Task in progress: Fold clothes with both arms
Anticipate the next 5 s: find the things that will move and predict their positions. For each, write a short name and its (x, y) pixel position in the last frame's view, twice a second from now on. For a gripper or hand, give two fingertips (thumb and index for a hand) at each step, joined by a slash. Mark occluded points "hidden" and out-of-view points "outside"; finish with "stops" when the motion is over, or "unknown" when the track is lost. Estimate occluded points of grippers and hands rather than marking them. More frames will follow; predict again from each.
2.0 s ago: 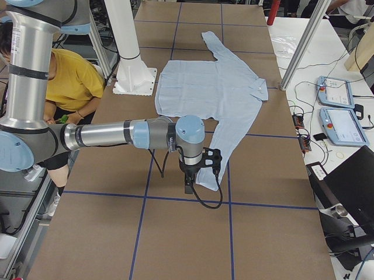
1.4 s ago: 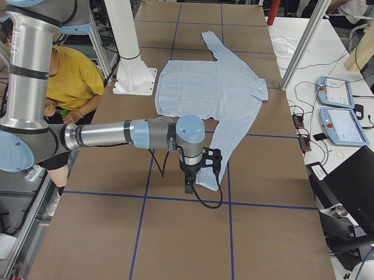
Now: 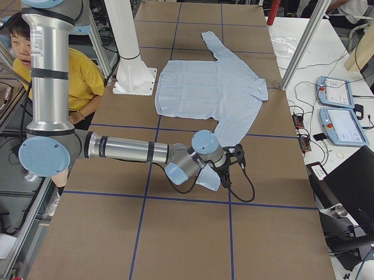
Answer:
light blue shirt: (215, 98) (215, 98) (215, 98) (215, 98) (215, 98) (215, 98) (215, 97) (215, 96) (214, 93) (213, 90) (213, 88)
green-handled reacher stick: (33, 87) (32, 87) (32, 86) (31, 85) (31, 84) (31, 84) (31, 86) (32, 88) (33, 90) (33, 93) (34, 95)
hand on the left: outside outside outside (21, 70)/(16, 72) (20, 69)/(15, 71) (19, 69)/(14, 70) (20, 70)/(15, 73) (21, 72)/(16, 75) (19, 72)/(14, 76) (17, 73)/(9, 75) (14, 70)/(6, 73)
hand on the right: (65, 116)/(63, 123) outside outside outside outside outside outside outside outside outside (63, 129)/(62, 137)
robot's right gripper: (226, 164)/(230, 183) (222, 172)/(225, 189) (217, 180)/(220, 194) (217, 182)/(219, 193) (219, 181)/(220, 187) (219, 179)/(220, 184) (220, 180)/(220, 180) (227, 164)/(228, 164) (242, 132)/(242, 132) (246, 95)/(246, 96) (242, 68)/(242, 69)

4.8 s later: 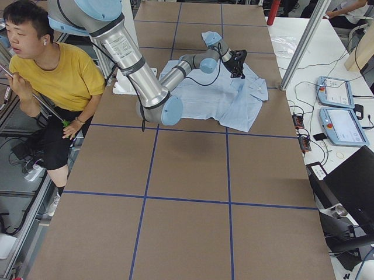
green-handled reacher stick: (34, 95) (35, 96) (37, 96) (38, 97) (37, 102) (35, 106) (45, 119) (60, 136) (69, 146) (71, 143) (72, 140)
hand on the left: (16, 73)/(7, 75) (11, 67)/(5, 70) (7, 61)/(2, 64) (4, 58)/(0, 63) (6, 71)/(0, 76) (8, 84)/(1, 89) (26, 106)/(21, 112) (54, 132)/(53, 139) (72, 149)/(72, 157) (75, 150)/(73, 158) (77, 151)/(75, 160)
hand on the right: (64, 129)/(63, 138) (63, 128)/(61, 136) (62, 127)/(60, 135) (62, 127)/(59, 134) (63, 128)/(61, 136) (64, 130)/(63, 138) (65, 129)/(66, 138) (66, 128)/(68, 139) (66, 127)/(70, 139) stops
robot's left gripper: outside outside outside outside outside outside/(216, 3) (217, 17)/(216, 20) (211, 31)/(211, 33) (204, 33)/(204, 35) stops
robot's right gripper: (244, 77)/(243, 77) (237, 61)/(237, 61) (231, 59)/(230, 61) (237, 53)/(235, 62) (244, 61)/(242, 71) (251, 78)/(252, 91) (251, 104)/(254, 119) (247, 108)/(251, 124) stops

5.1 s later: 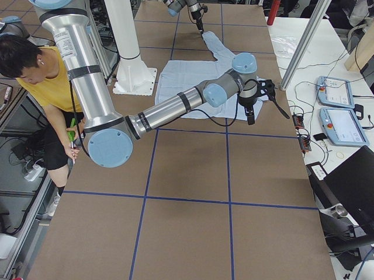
hand on the left: (78, 151)/(75, 160) (78, 151)/(76, 158) (77, 150)/(75, 158) (77, 149)/(74, 158) (76, 149)/(73, 158) (76, 149)/(72, 158) (76, 149)/(72, 158) (76, 149)/(72, 159) (73, 141)/(70, 151) (71, 133)/(68, 143) (67, 124)/(65, 135)
robot's left gripper: (202, 32)/(202, 35) (203, 33)/(202, 35) (203, 34)/(203, 34) (212, 28)/(212, 28) (229, 32)/(229, 32) (234, 50)/(234, 50) (222, 68)/(222, 68) (210, 82)/(210, 82) (207, 87)/(207, 87) (203, 88)/(201, 89) (208, 75)/(203, 80)
robot's right gripper: (247, 108)/(251, 124) (247, 108)/(251, 124) (247, 109)/(250, 124) (247, 109)/(250, 124) (247, 109)/(250, 125) (246, 109)/(250, 125) (246, 109)/(250, 125) (246, 109)/(250, 125) (246, 110)/(249, 125) (246, 108)/(249, 124) (235, 96)/(235, 110)

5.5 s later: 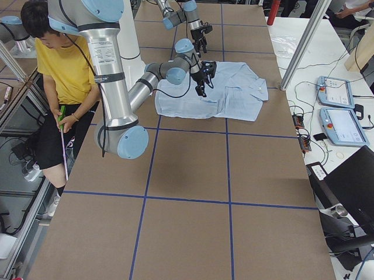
hand on the right: (60, 123)/(62, 132) (64, 126)/(64, 133) (68, 124)/(67, 130) (72, 121)/(69, 127) (72, 119)/(70, 125) (66, 120)/(66, 126) (67, 122)/(66, 127) (68, 122)/(67, 127) (69, 120)/(68, 126) (69, 119)/(68, 125) (66, 118)/(68, 124)
robot's left gripper: (205, 54)/(200, 59) (194, 50)/(191, 55) (183, 54)/(181, 60) (177, 55)/(175, 61) (173, 58)/(171, 63) (172, 60)/(170, 65) (172, 62)/(172, 63) stops
robot's right gripper: (209, 84)/(206, 97) (194, 85)/(190, 97) (193, 86)/(190, 98) (193, 87)/(189, 98) (192, 87)/(189, 99) (192, 87)/(189, 99) (192, 88)/(189, 99) (191, 90)/(187, 102) (184, 99)/(180, 111) (172, 106)/(169, 115) (164, 109)/(162, 115)

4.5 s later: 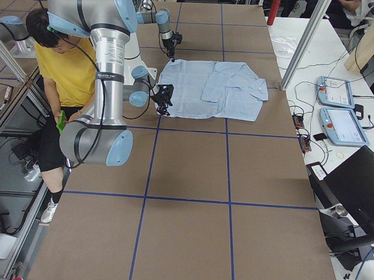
light blue shirt: (210, 90) (210, 90) (210, 90) (210, 90) (210, 90) (210, 90) (210, 90) (210, 89) (206, 87) (202, 85) (206, 86)
green-handled reacher stick: (63, 139) (63, 142) (63, 145) stops
hand on the right: (69, 119)/(68, 125) (66, 118)/(68, 124) (63, 117)/(67, 123) stops
robot's left gripper: (173, 62)/(173, 62) (175, 62)/(174, 62) (175, 62)/(175, 62) (175, 62)/(175, 62) (174, 61)/(174, 61) (174, 61)/(174, 61) (174, 61)/(174, 61) (173, 59)/(173, 59) (162, 39)/(162, 39) (170, 35)/(170, 35) (196, 36)/(196, 36)
robot's right gripper: (171, 106)/(169, 115) (164, 109)/(162, 115) (162, 111)/(161, 115) (162, 113)/(160, 117) (162, 114)/(161, 117) (163, 112)/(162, 115) (163, 113)/(163, 113) (161, 109)/(161, 109) (148, 87)/(148, 87) (163, 75)/(163, 75) (195, 73)/(195, 73)

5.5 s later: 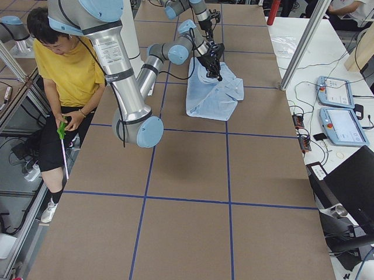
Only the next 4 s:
hand on the right: (63, 115)/(65, 129) (63, 115)/(65, 129) (63, 115)/(65, 129) (63, 115)/(65, 129) (63, 114)/(64, 128) (61, 95)/(56, 107) (60, 77)/(48, 86) (68, 51)/(45, 56) (67, 49)/(46, 52)
robot's left gripper: (213, 45)/(213, 45) (221, 56)/(221, 56) (226, 59)/(226, 59) (227, 61)/(227, 61) (227, 59)/(226, 62) (217, 51)/(214, 57) (201, 57)/(199, 62) (197, 61)/(195, 65) (196, 63)/(196, 63)
robot's right gripper: (220, 80)/(220, 80) (231, 99)/(231, 99) (235, 110)/(235, 110) (233, 112)/(233, 112) (234, 106)/(232, 111) (233, 99)/(230, 109) stops

